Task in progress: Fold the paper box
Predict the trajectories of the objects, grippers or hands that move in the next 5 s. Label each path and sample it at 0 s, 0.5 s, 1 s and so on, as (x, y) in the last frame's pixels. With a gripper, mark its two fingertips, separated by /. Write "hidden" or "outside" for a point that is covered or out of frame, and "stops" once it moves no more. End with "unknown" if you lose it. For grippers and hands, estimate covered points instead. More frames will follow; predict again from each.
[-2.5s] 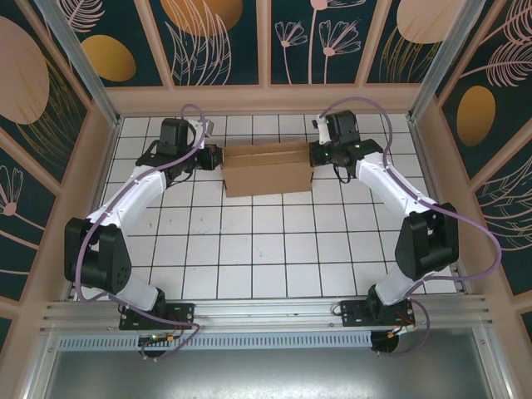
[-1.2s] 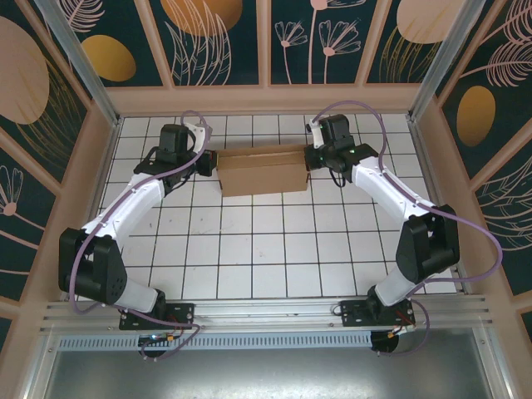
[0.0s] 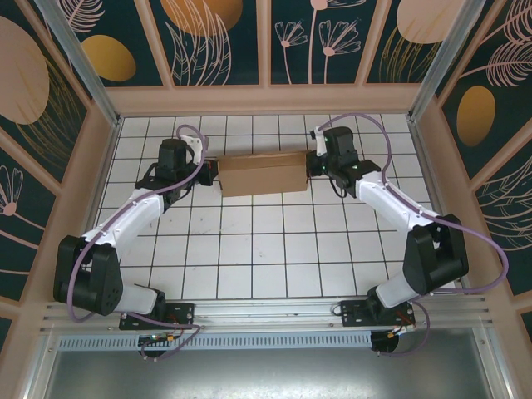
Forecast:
robot's left gripper: (216, 165)/(216, 165) (217, 165)/(217, 165) (219, 163)/(220, 163) (220, 164)/(220, 164) (214, 165)/(226, 166) (205, 154)/(216, 151) (213, 167)/(221, 162) (214, 171)/(221, 167) (215, 167)/(221, 164) (216, 165)/(220, 164) (219, 164)/(221, 164)
robot's right gripper: (309, 158)/(309, 158) (304, 162)/(311, 161) (319, 151)/(330, 151) (313, 154)/(319, 155) (313, 157)/(319, 159) (313, 157)/(319, 159) (312, 157)/(318, 159) (311, 157)/(317, 159) (311, 153)/(322, 156) (309, 150)/(313, 152) (313, 158)/(315, 159)

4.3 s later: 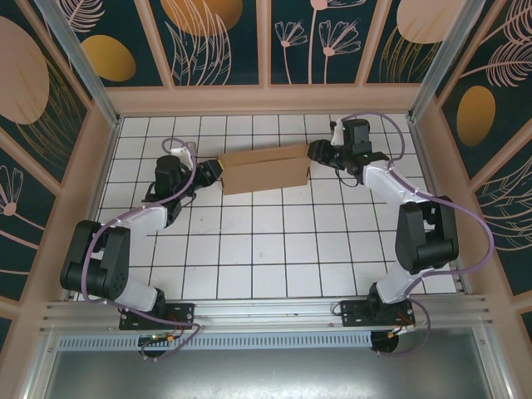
brown cardboard box: (264, 169) (264, 168) (269, 175) (267, 192) (268, 181) (268, 173) stops
robot's left gripper: (215, 166)/(220, 164) (218, 163)/(219, 163) (220, 177)/(223, 176) (211, 202)/(220, 198) (221, 193)/(228, 191) (224, 179)/(232, 175) (178, 155)/(205, 149) (145, 192)/(175, 187) (143, 179)/(172, 176) stops
robot's right gripper: (310, 151)/(317, 153) (310, 153)/(313, 154) (315, 174)/(318, 175) (313, 200)/(322, 203) (306, 189)/(311, 191) (307, 171)/(313, 174) (324, 150)/(349, 156) (358, 179)/(387, 185) (363, 175)/(391, 180) stops

